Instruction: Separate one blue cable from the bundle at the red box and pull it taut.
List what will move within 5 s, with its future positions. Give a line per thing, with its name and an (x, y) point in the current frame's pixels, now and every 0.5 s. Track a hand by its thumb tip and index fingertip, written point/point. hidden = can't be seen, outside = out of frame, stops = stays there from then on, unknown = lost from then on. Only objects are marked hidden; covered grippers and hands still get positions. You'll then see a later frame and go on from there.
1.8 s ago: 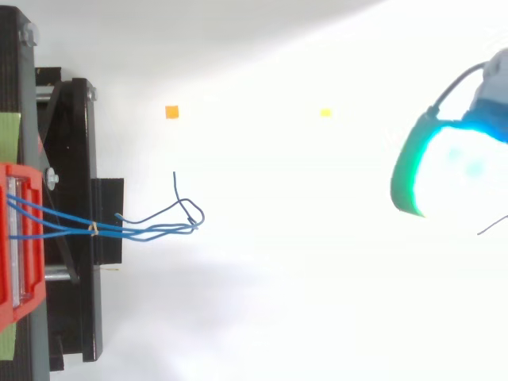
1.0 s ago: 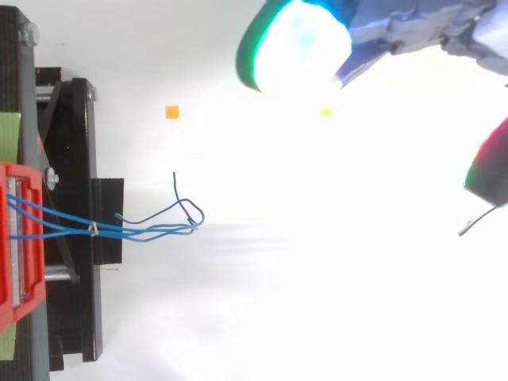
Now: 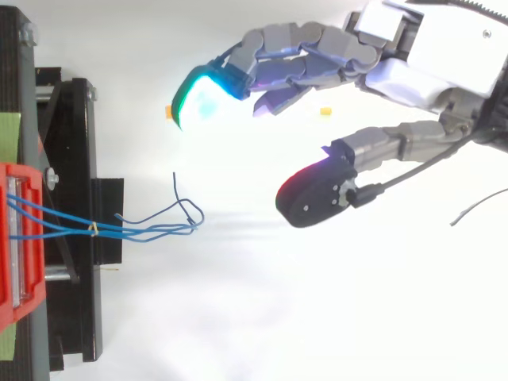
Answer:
robot hand: (279, 214)/(187, 131) (259, 240)/(181, 144) (220, 250)/(162, 165) (186, 264)/(136, 196) (162, 276)/(114, 217) (151, 282)/(113, 232) (135, 302)/(100, 252) (132, 308)/(97, 269) (122, 301)/(91, 268) (113, 298)/(87, 269) (116, 278)/(92, 250)

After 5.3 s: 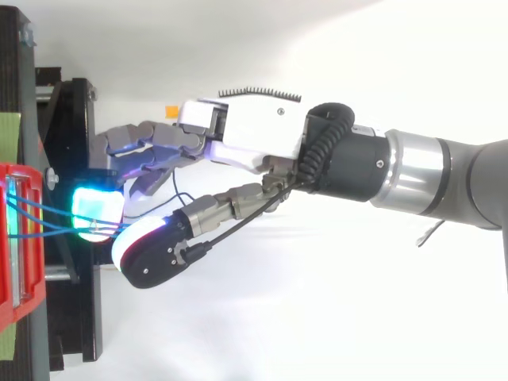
bundle of blue cables: (118, 221) (117, 213) (117, 216) (120, 214) (122, 213) (122, 209) (123, 201) (123, 199) (120, 199) (117, 223) (117, 245)
robot hand: (118, 267)/(94, 240) (119, 256)/(97, 226) (115, 275)/(95, 244) (116, 276)/(101, 245) (108, 261)/(103, 244) (102, 250)/(99, 237) (99, 235)/(93, 226) (111, 231)/(99, 219) (110, 228)/(98, 202) (107, 244)/(97, 210) (106, 283)/(96, 242)

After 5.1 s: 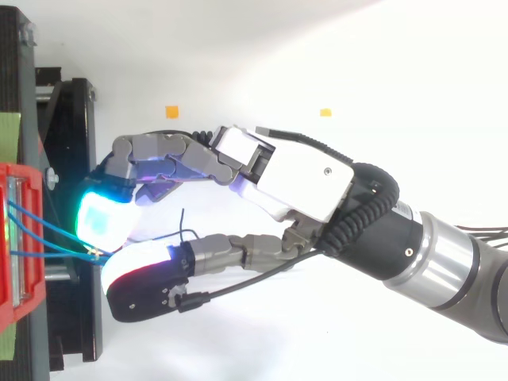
bundle of blue cables: (118, 251) (116, 247) (117, 247) (118, 249) (118, 252) (118, 248) (116, 242) (115, 245) (115, 250) (116, 251) (114, 239)
robot hand: (106, 294)/(95, 250) (100, 299)/(92, 259) (96, 309)/(88, 271) (88, 307)/(83, 283) (79, 298)/(78, 294) (85, 307)/(81, 287) (93, 292)/(87, 271) (87, 306)/(80, 283) (77, 327)/(73, 301) (73, 324)/(73, 302) (73, 288)/(76, 290)

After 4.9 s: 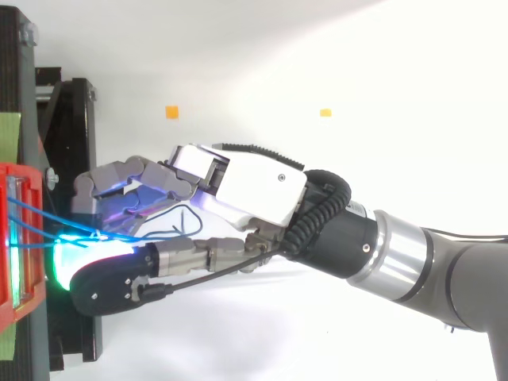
bundle of blue cables: (114, 238) (114, 241) (113, 243) (114, 240) (118, 240) (122, 235) (125, 230) (131, 230) stops
robot hand: (71, 286)/(75, 291) (79, 295)/(79, 284) (87, 304)/(84, 276) (84, 297)/(87, 275) (90, 300)/(93, 271) (89, 278)/(99, 264) (88, 255)/(106, 257) (93, 258)/(108, 256) (95, 256)/(108, 255) (96, 254)/(107, 256) (99, 258)/(106, 258)

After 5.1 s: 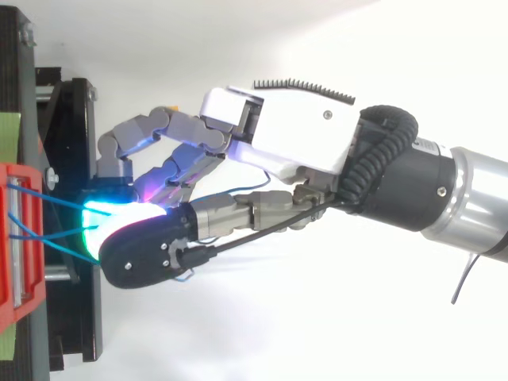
bundle of blue cables: (132, 231) (132, 231) (132, 230) (132, 230) (133, 238) stops
robot hand: (99, 259)/(106, 259) (100, 274)/(107, 260) (99, 268)/(110, 259) (99, 271)/(112, 259) (101, 292)/(109, 266) (96, 258)/(109, 268) (92, 259)/(112, 268) (95, 270)/(116, 269) (96, 268)/(117, 270) (97, 263)/(118, 270) (98, 260)/(119, 271)

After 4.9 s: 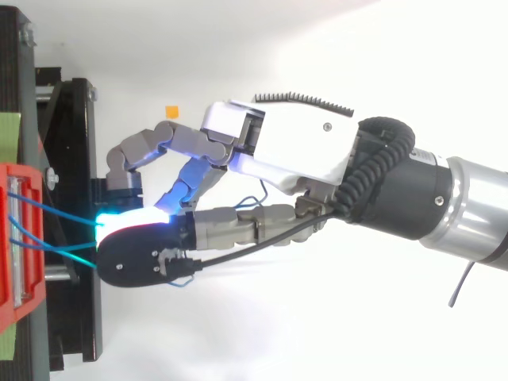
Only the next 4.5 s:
bundle of blue cables: (132, 239) (131, 244) (130, 249) (128, 253) (127, 256) (126, 259) (125, 262) stops
robot hand: (97, 259)/(119, 271) (101, 263)/(117, 270) (105, 267)/(115, 270) (114, 291)/(114, 271) (120, 309)/(115, 275) (125, 318)/(118, 280) (130, 328)/(121, 285) (131, 329)/(122, 286) (133, 331)/(124, 286) (133, 337)/(125, 287)

